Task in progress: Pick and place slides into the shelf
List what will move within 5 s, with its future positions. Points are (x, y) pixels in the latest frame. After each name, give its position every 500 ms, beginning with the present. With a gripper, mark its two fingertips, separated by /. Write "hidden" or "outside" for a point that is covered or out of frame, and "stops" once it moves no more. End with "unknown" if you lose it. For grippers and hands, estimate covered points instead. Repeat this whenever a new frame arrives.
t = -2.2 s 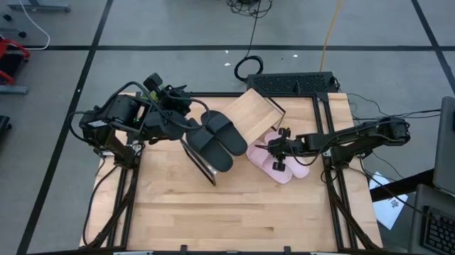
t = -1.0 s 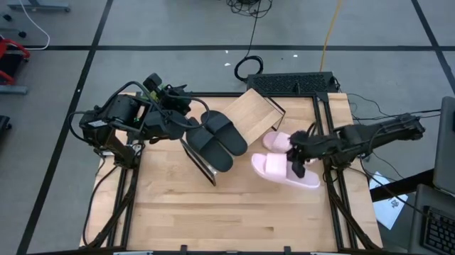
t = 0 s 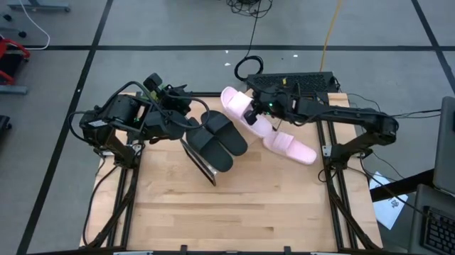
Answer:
pink slide sandal: (247, 113) (247, 114) (248, 116) (248, 118) (243, 116) (241, 114) (240, 113) (240, 116) (240, 118) stops
robot's right gripper: (249, 98)/(249, 98) (247, 101)/(247, 101) (246, 103)/(246, 103) (248, 104)/(248, 104) (245, 102)/(245, 102) (243, 105)/(243, 105) (242, 99)/(242, 99) (242, 104)/(242, 104) (242, 105)/(243, 105) stops

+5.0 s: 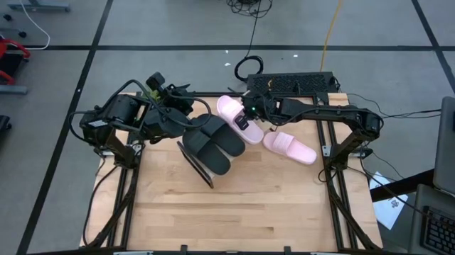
robot's right gripper: (243, 107)/(243, 107) (243, 106)/(243, 106) (241, 107)/(241, 107) (240, 111)/(240, 111) (241, 110)/(241, 110) (239, 109)/(240, 109) (240, 112)/(240, 111) (239, 115)/(240, 113) (237, 117)/(240, 113) (239, 115)/(243, 111) (251, 118)/(254, 113)

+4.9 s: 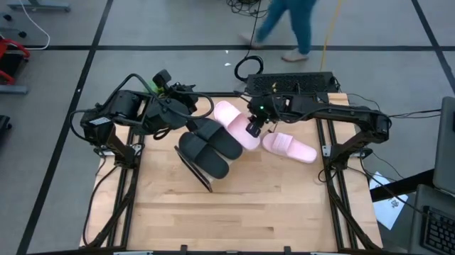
robot's right gripper: (248, 118)/(251, 113) (277, 137)/(279, 131) (291, 148)/(292, 142) (291, 146)/(291, 141) (290, 144)/(291, 139) (289, 150)/(290, 145) (285, 149)/(287, 145) (292, 147)/(294, 142) (288, 149)/(290, 145) stops

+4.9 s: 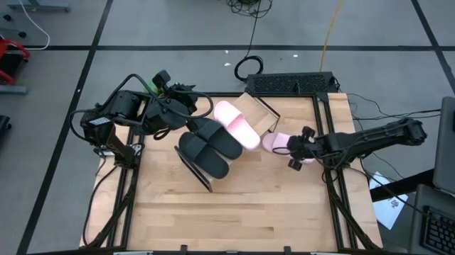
pink slide sandal: (289, 148) (288, 149) (288, 149) (287, 149) (287, 149) (287, 149) (287, 149) (287, 149) (285, 149) (288, 150) (299, 152)
robot's right gripper: (288, 149)/(289, 144) (282, 144)/(284, 139) (282, 150)/(283, 145) (285, 148)/(286, 143) (284, 153)/(286, 148) (285, 151)/(287, 147) (286, 151)/(287, 147) (285, 149)/(287, 145) (282, 146)/(283, 141) (278, 144)/(279, 140) (285, 148)/(285, 148)

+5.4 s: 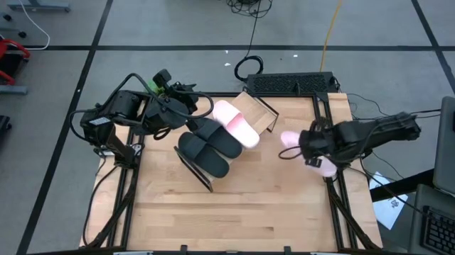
pink slide sandal: (309, 154) (283, 125) (255, 106) (249, 107) stops
robot's right gripper: (307, 141)/(307, 141) (283, 111)/(284, 111) (255, 92)/(255, 92) (249, 93)/(249, 93) (252, 96)/(252, 96) (251, 94)/(251, 94) (252, 94)/(252, 94) (251, 96)/(251, 96) stops

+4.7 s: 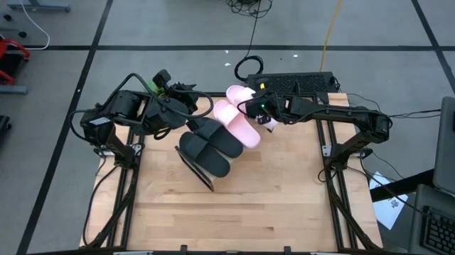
robot's right gripper: (252, 95)/(252, 95) (252, 99)/(252, 99) (250, 97)/(250, 97) (252, 98)/(252, 98) (254, 102)/(254, 102) (254, 98)/(254, 98) (256, 99)/(256, 99) (257, 101)/(257, 101) (259, 102)/(259, 102) stops

